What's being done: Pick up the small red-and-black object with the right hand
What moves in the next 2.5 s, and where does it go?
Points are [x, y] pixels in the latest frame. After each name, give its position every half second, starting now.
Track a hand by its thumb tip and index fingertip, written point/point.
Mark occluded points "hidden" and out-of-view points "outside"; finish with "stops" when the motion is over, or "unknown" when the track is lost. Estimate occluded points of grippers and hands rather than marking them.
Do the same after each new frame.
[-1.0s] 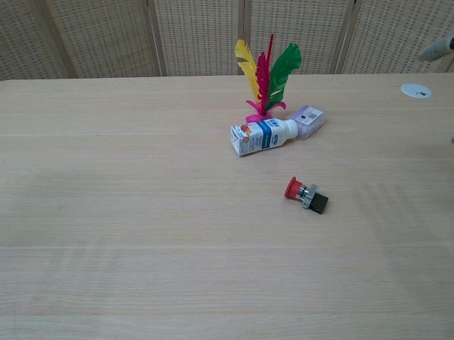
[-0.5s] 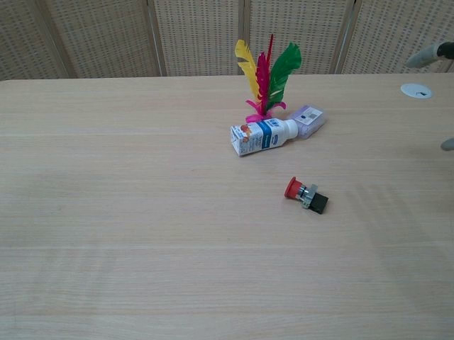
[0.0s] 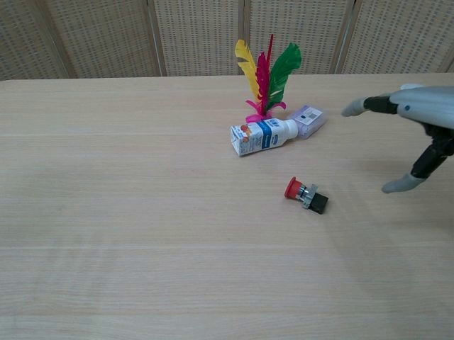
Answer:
red-and-black push button: [306, 195] [306, 195] [306, 195] [308, 195] [313, 191] [324, 150]
right hand: [382, 190]/[342, 114] [328, 215]/[296, 149] [318, 213]/[294, 160] [312, 212]/[294, 170] [313, 208]/[309, 179] [323, 170]/[324, 144]

